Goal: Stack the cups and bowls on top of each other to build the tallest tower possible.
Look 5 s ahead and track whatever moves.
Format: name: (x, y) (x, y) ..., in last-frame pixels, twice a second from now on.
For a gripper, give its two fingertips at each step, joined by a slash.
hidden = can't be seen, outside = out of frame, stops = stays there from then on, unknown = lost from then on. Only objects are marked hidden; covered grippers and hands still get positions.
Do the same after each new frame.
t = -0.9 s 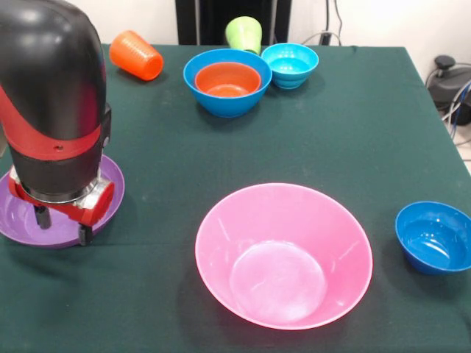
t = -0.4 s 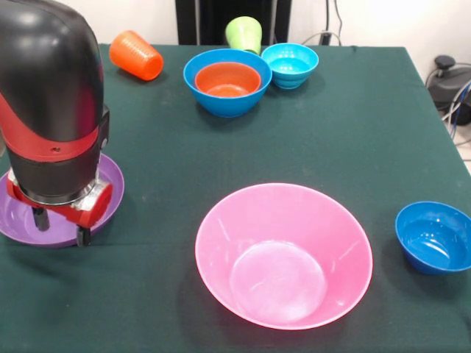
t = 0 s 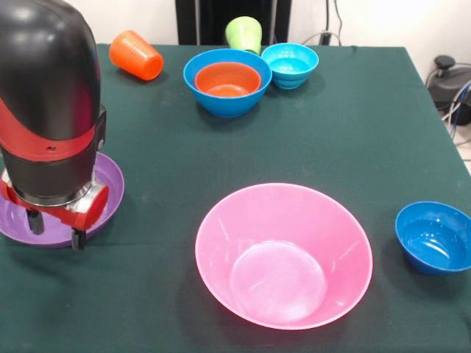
purple bowl: (59, 199) (59, 199) (59, 201) (58, 204) (47, 211) (30, 218) (14, 208) (2, 150) (0, 119) (0, 112) hidden
gripper: (76, 246)/(46, 234) (91, 254)/(63, 243) (98, 256)/(71, 245) (97, 259)/(70, 248) (84, 255)/(75, 251) (80, 258)/(73, 255) (73, 226)/(73, 226) (51, 157)/(51, 157) (30, 129)/(30, 129) (31, 130)/(31, 130) outside

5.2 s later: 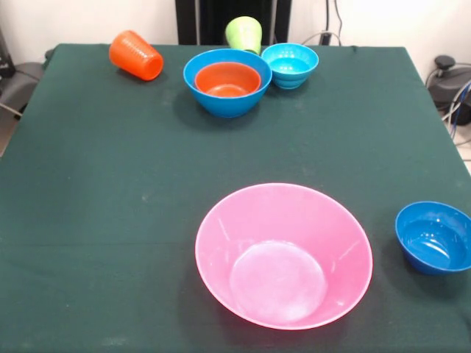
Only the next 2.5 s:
purple bowl: hidden hidden (0, 113) (14, 116) (32, 103) (46, 90)
gripper: outside outside (33, 124)/(33, 124) (52, 128)/(52, 128) (73, 107)/(73, 107) (86, 97)/(86, 97)

